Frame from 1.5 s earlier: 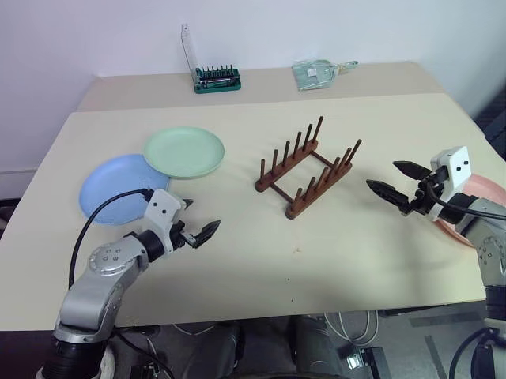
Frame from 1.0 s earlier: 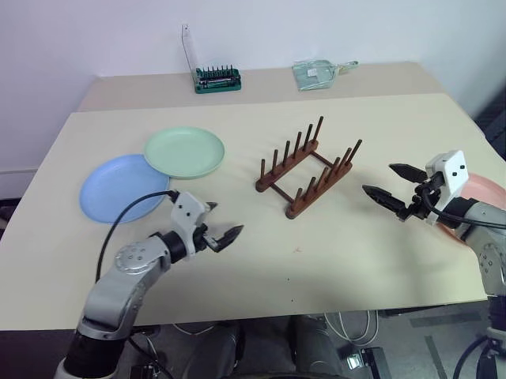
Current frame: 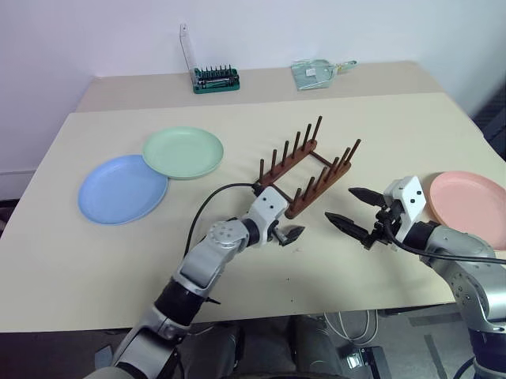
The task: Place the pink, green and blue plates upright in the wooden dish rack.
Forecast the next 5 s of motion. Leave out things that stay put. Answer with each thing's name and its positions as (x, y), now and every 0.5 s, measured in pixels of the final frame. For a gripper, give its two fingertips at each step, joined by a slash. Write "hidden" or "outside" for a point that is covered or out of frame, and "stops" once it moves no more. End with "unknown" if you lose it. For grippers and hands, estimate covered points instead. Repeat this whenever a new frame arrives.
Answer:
wooden dish rack: (308, 170) (319, 176) (330, 183) (339, 188) (331, 172) (331, 165) (330, 162) stops
pink plate: (472, 210) (475, 212) (478, 215) (480, 216) (474, 214) (475, 214) (476, 214) (476, 201) (418, 58) (388, 101) (387, 114)
left gripper: (285, 207)/(305, 227) (281, 213)/(295, 230) (277, 220)/(285, 233) (282, 235)/(285, 238) (297, 204)/(300, 207) (287, 200)/(290, 203) (300, 212)/(302, 215) (301, 214)/(303, 217) (292, 203)/(293, 206) (296, 204)/(298, 206) (256, 188)/(259, 193)
right gripper: (348, 189)/(324, 213) (356, 205)/(340, 222) (364, 221)/(355, 230) (368, 231)/(365, 236) (361, 201)/(359, 204) (405, 205)/(391, 214) (438, 210)/(425, 221) (443, 207)/(439, 212) (425, 45)/(425, 50) (397, 81)/(397, 85) (368, 105)/(365, 118)

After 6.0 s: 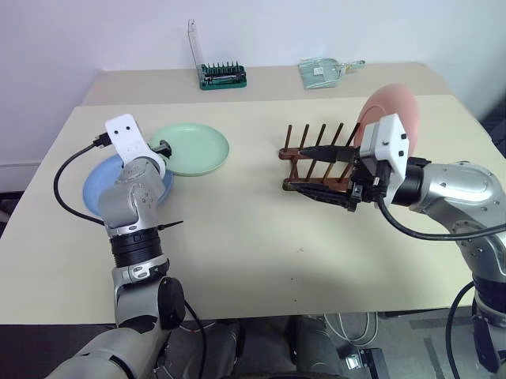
pink plate: (385, 133) (385, 133) (381, 132) (381, 132) (379, 131) stops
green plate: (189, 149) (191, 147) (234, 101) (270, 92) (291, 94) (347, 69) (338, 104) (334, 122) (336, 130) stops
blue plate: (128, 187) (128, 187) (124, 186) (124, 186) (123, 187) (117, 189) (117, 189) (117, 189) (119, 188) (123, 187) (158, 150)
left gripper: (156, 152)/(160, 159) (158, 148)/(161, 153) (196, 98)/(199, 103) (228, 86)/(231, 92) (207, 54)/(216, 54) (222, 151)/(242, 165) (252, 193)/(268, 214) (252, 188)/(273, 215) (193, 183)/(210, 203) (111, 199)/(115, 215) (129, 166)/(131, 171)
right gripper: (298, 152)/(288, 185) (293, 173)/(283, 203) (283, 138)/(268, 182) (266, 137)/(265, 156) (287, 130)/(288, 135) (340, 82)/(339, 86) (338, 102)/(336, 107) (351, 93)/(337, 103) (324, 97)/(310, 116) (262, 129)/(254, 152) (247, 134)/(241, 167)

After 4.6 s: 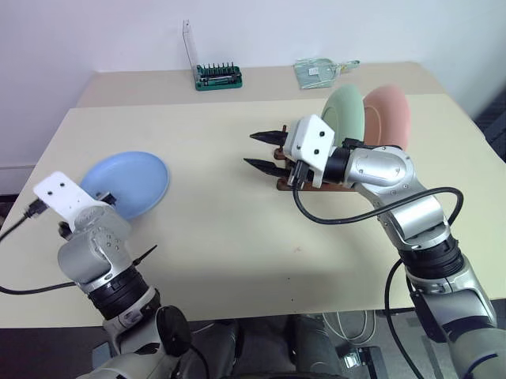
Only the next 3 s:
wooden dish rack: (326, 160) (322, 159) (319, 159) stops
pink plate: (379, 133) (375, 132) (372, 131) (372, 131) (370, 131) stops
green plate: (341, 133) (336, 133) (333, 132) (333, 132) (331, 132) stops
blue plate: (124, 186) (170, 139) (218, 101) (246, 90) (271, 59) (287, 87) (289, 132)
left gripper: (95, 202)/(96, 218) (137, 152)/(139, 157) (170, 105)/(173, 110) (167, 97)/(173, 97) (104, 114)/(120, 99) (210, 168)/(230, 178) (216, 174)/(235, 186)
right gripper: (249, 136)/(243, 159) (247, 132)/(241, 169) (245, 133)/(242, 167) (247, 137)/(248, 143) (266, 93)/(259, 99) (280, 84)/(279, 88) (282, 105)/(277, 107)

